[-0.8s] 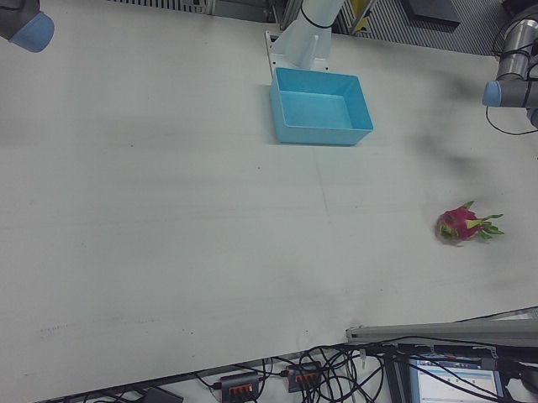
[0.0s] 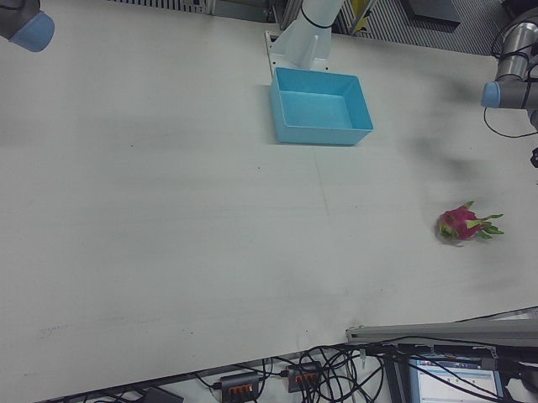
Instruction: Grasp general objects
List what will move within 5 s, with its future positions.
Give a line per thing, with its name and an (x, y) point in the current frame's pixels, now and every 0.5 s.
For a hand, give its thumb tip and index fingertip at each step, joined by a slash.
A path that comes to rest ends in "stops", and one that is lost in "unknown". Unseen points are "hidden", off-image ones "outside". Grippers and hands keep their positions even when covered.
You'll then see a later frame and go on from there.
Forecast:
white five-fingered robot hand: outside outside outside outside (456, 203)/(531, 259) (458, 199)/(530, 254) (461, 193)/(529, 246) (459, 197)/(524, 250) (457, 202)/(520, 253) (455, 204)/(516, 256) (453, 204)/(513, 256)

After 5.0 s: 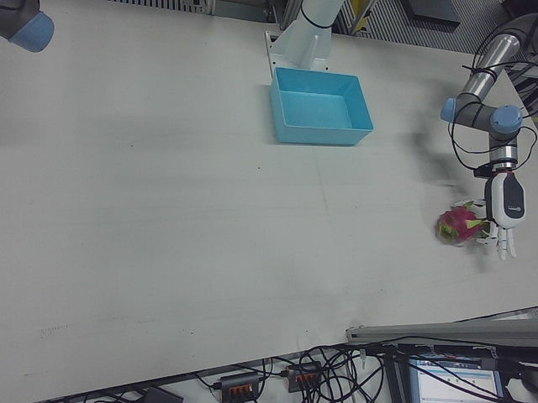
pink dragon fruit: (461, 223) (458, 222) (455, 220) (453, 219) (468, 220) (477, 209) (476, 181) (475, 152) (450, 126) (402, 102) (355, 78)
white five-fingered robot hand: (453, 204)/(514, 256) (447, 204)/(505, 252) (441, 203)/(497, 248) (438, 203)/(490, 244) (453, 204)/(496, 237) (464, 192)/(496, 223) (469, 164)/(489, 198) (474, 136)/(481, 174) (453, 111)/(453, 149) (408, 91)/(404, 126) (363, 70)/(356, 102)

